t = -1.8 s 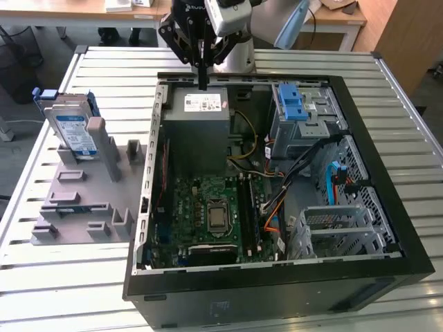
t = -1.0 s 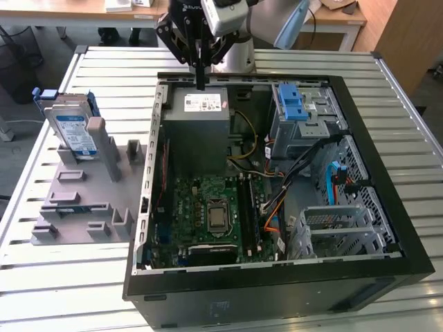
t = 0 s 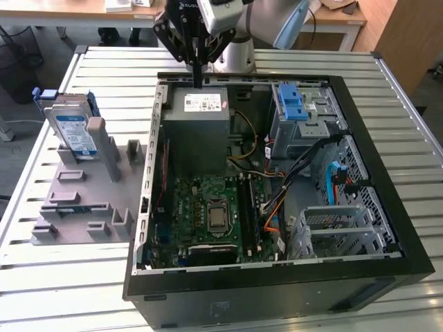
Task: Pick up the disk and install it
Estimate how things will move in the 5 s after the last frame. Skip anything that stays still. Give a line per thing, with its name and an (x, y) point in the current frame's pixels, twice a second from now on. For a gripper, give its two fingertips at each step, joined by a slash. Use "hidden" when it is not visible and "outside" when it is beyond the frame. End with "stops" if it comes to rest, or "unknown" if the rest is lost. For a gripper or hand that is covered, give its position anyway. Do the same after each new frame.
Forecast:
black robot gripper: (196, 87)/(200, 87) (194, 86)/(199, 86) (192, 85)/(196, 85) (189, 85)/(193, 85) (185, 84)/(189, 84) (181, 84)/(186, 84) (178, 83)/(182, 83) (175, 83)/(179, 83) (172, 83)/(176, 83) (169, 82)/(173, 82) (166, 82)/(170, 82)

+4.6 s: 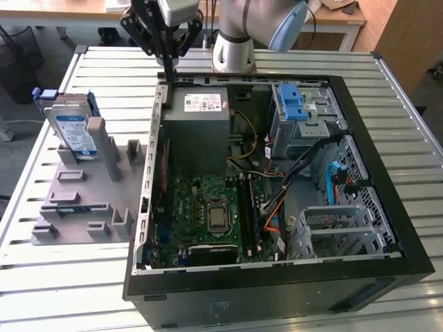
black robot gripper: (168, 82)/(172, 82) (166, 82)/(170, 82) (163, 81)/(167, 81) (161, 81)/(165, 81) (158, 81)/(162, 81) (156, 81)/(160, 81) (153, 80)/(157, 80) (151, 80)/(155, 80) (149, 79)/(153, 79) (147, 79)/(151, 79) (144, 78)/(149, 78)

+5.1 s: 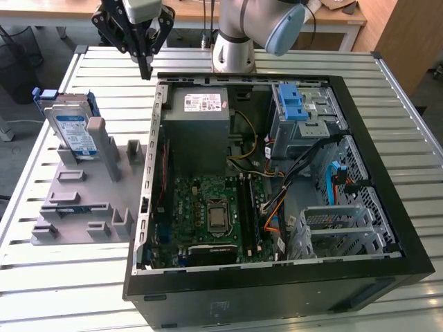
black robot gripper: (144, 78)/(148, 78) (142, 78)/(146, 78) (140, 78)/(144, 78) (138, 78)/(143, 78) (136, 77)/(140, 77) (135, 77)/(139, 77) (132, 77)/(137, 77) (130, 77)/(134, 77) (128, 78)/(132, 78) (123, 78)/(127, 78) (114, 78)/(118, 78)

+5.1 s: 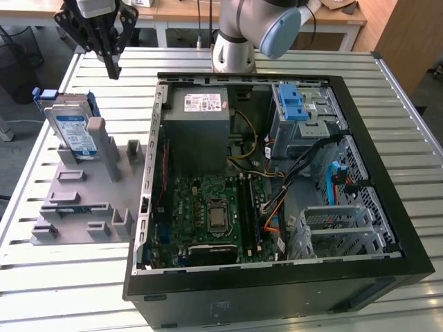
black robot gripper: (112, 77)/(116, 77) (110, 78)/(114, 78) (107, 78)/(111, 78) (100, 78)/(105, 78) (94, 79)/(98, 79) (87, 79)/(92, 79) (82, 79)/(86, 79) (76, 78)/(80, 78) (70, 78)/(74, 78) (65, 78)/(69, 78) (59, 78)/(64, 78)

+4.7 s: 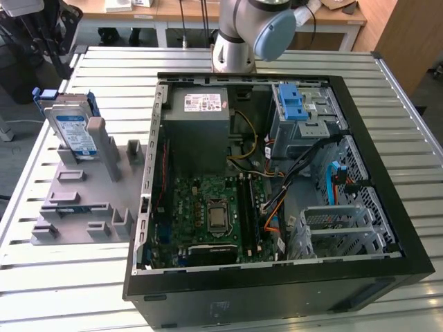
black robot gripper: (63, 78)/(67, 78) (57, 78)/(61, 78) (52, 77)/(56, 77) (46, 77)/(51, 77) (43, 77)/(47, 77) (39, 77)/(44, 77) (36, 77)/(40, 77) stops

